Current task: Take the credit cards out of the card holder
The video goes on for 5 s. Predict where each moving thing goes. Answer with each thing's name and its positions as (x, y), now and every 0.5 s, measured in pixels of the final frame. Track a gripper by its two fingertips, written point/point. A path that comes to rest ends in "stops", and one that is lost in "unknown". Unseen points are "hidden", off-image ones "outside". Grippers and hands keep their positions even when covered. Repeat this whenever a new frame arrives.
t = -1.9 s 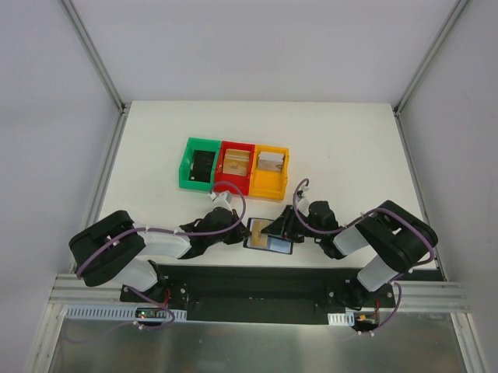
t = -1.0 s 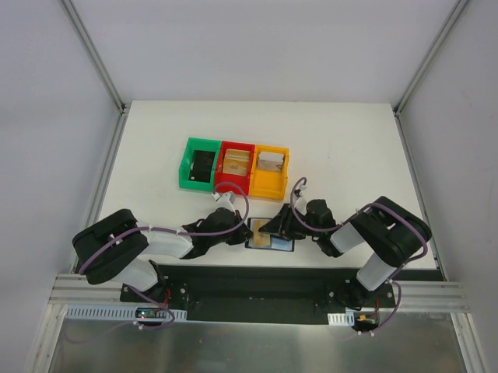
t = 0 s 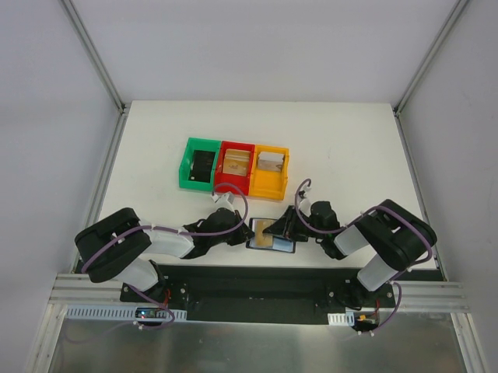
black card holder: (272, 235) (272, 235) (272, 235) (272, 235) (272, 235) (268, 235) (259, 236) (254, 236) stops
gold credit card: (265, 233) (265, 233) (266, 233) (267, 233) (270, 233) (276, 231) (281, 228) (285, 227) (275, 224) (265, 234) (262, 242)
robot's left gripper: (254, 234)/(254, 234) (254, 234)/(255, 234) (254, 234)/(254, 234) (254, 234)/(254, 234) (254, 234)/(254, 234) (254, 235)/(254, 235) (245, 235)/(254, 232) (221, 234)/(235, 231) (217, 222)/(232, 221) (242, 227)/(253, 237) (249, 228)/(254, 240)
robot's right gripper: (263, 230)/(264, 231) (266, 231)/(266, 231) (268, 230)/(268, 230) (270, 230)/(270, 230) (273, 229)/(273, 229) (280, 231)/(280, 231) (286, 230)/(286, 230) (290, 227)/(290, 227) (282, 219)/(282, 219) (267, 233)/(267, 233) (265, 245)/(265, 245)

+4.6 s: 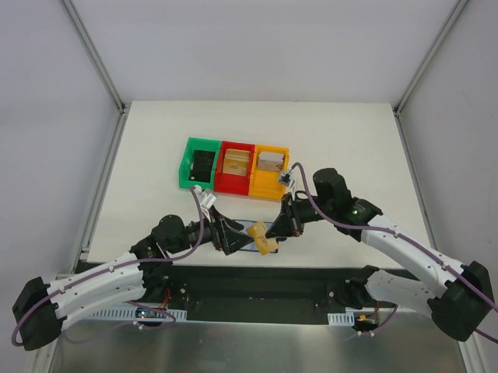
gold credit card: (262, 238) (262, 244) (259, 245) (255, 239) (257, 237) (257, 236) (261, 198) (246, 167) (235, 161) (232, 166) (232, 169)
robot's left gripper: (244, 225)/(253, 236) (252, 234)/(255, 243) (255, 240)/(255, 241) (249, 234)/(249, 234) (249, 233)/(249, 233) (247, 227)/(248, 235) (216, 208)/(223, 211) (205, 215)/(215, 214) (202, 220)/(212, 219) (198, 221)/(209, 219) (196, 221)/(208, 219)
robot's right gripper: (266, 235)/(266, 235) (265, 246)/(265, 246) (263, 247)/(264, 242) (258, 238)/(260, 234) (256, 233)/(257, 231) (257, 231)/(257, 231) (264, 194)/(264, 194) (243, 165)/(243, 165) (237, 162)/(237, 162) (233, 166)/(233, 166) (233, 168)/(233, 168)

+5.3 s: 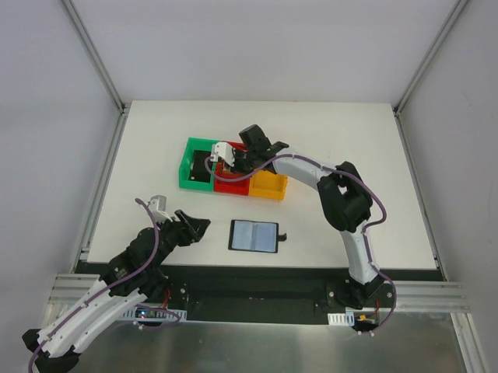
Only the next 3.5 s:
gold credit card: (232, 169) (232, 169) (232, 169) (232, 169) (232, 173) (233, 177) stops
robot's right gripper: (234, 172)/(234, 172) (233, 172)/(233, 172) (233, 171)/(233, 171) (235, 169)/(235, 168) (235, 167)/(236, 165) (236, 161)/(236, 159) (243, 145)/(246, 139) (276, 200)/(295, 180)

